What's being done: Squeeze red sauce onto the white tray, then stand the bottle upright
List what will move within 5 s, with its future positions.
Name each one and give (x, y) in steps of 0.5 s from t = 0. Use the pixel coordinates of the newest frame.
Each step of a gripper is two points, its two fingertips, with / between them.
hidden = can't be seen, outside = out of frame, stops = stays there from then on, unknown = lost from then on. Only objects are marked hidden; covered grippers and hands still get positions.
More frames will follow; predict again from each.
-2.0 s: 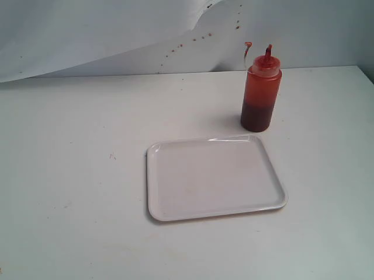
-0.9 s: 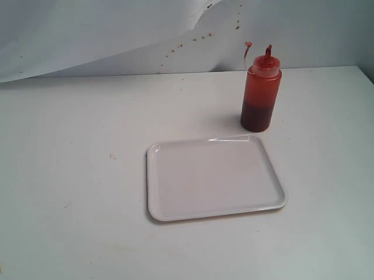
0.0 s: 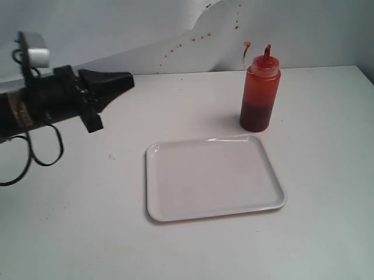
robot's left gripper: (136, 81)/(136, 81) (207, 99)/(207, 99) (226, 101)/(226, 101) (217, 84)/(229, 96) (223, 103)/(251, 122) (228, 107)/(257, 125) (238, 106)/(268, 125) (240, 103)/(273, 120) (245, 98)/(278, 114) (244, 99)/(275, 114) (248, 102)/(270, 113)

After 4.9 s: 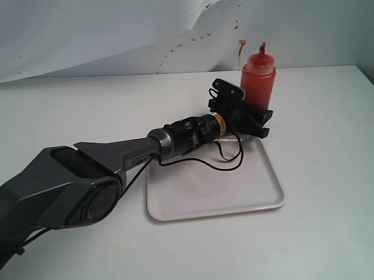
red sauce squeeze bottle: (257, 92) (256, 87) (256, 78) (227, 59) (177, 37) (129, 67) (148, 91) (153, 87) (172, 99) (179, 98) (178, 100)
robot's left gripper: (248, 102)/(271, 113) (237, 97)/(260, 110) (236, 90)/(259, 103) (232, 93)/(256, 110) (180, 52)/(209, 82) (79, 61)/(104, 101) (128, 49)/(124, 95) (131, 31)/(115, 72) (169, 53)/(140, 78) (177, 56)/(146, 80) (177, 60)/(146, 83)
robot's right gripper: outside outside outside outside outside outside outside (231, 80)/(276, 57) (208, 113)/(253, 78) (183, 140)/(220, 99) (165, 131)/(188, 103)

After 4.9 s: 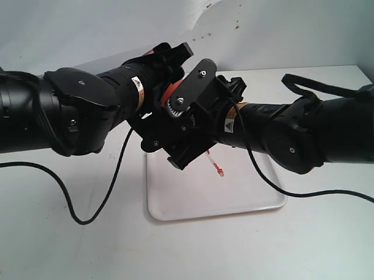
red sauce squeeze bottle: (178, 100) (178, 100) (178, 100) (178, 100) (178, 100) (177, 98) (176, 95) (175, 92) (170, 56) (169, 19) (228, 34)
robot's left gripper: (178, 60)/(148, 83) (176, 60)/(146, 83) (176, 60)/(146, 83) (176, 60)/(146, 83) (176, 60)/(146, 83) (176, 60)/(146, 83) (179, 60)/(149, 83) (166, 51)/(139, 79) (134, 11)/(133, 59) outside/(150, 48) (188, 34)/(216, 86)
robot's right gripper: (161, 140)/(195, 99) (166, 130)/(188, 103) (166, 130)/(188, 103) (158, 137)/(193, 94) (165, 128)/(187, 102) (160, 134)/(191, 96) (169, 141)/(204, 95) (193, 126)/(234, 73) (275, 73)/(343, 25) (306, 68)/outside (309, 88)/(368, 68)

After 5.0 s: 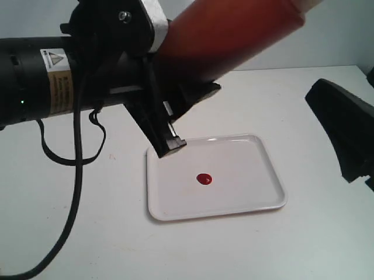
red sauce squeeze bottle: (228, 34) (295, 45) (305, 63) (315, 80) (317, 88) (326, 81) (303, 71) (266, 81) (264, 87) stops
robot's left gripper: (188, 34)/(216, 86) (259, 69)/(293, 117) (293, 112)/(323, 158) (295, 112)/(325, 161) (275, 106)/(316, 165) (263, 102)/(310, 161) (210, 108)/(254, 153) (207, 139)/(246, 182) (207, 139)/(246, 182) (207, 139)/(246, 182) (207, 140)/(246, 179)
robot's right gripper: (309, 88)/(368, 68) (291, 97)/(343, 54) (251, 82)/(297, 52) (259, 75)/(295, 53) (255, 83)/(294, 57) (309, 59)/(358, 50) (272, 49)/(308, 43) (247, 75)/(275, 71) (244, 82)/(271, 77) (236, 70)/(279, 63) outside

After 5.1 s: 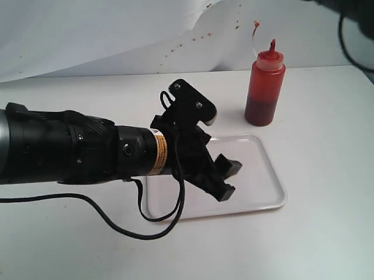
robot's left gripper: (212, 142)/(240, 168) (183, 69)/(183, 69) outside outside outside outside outside outside outside stops

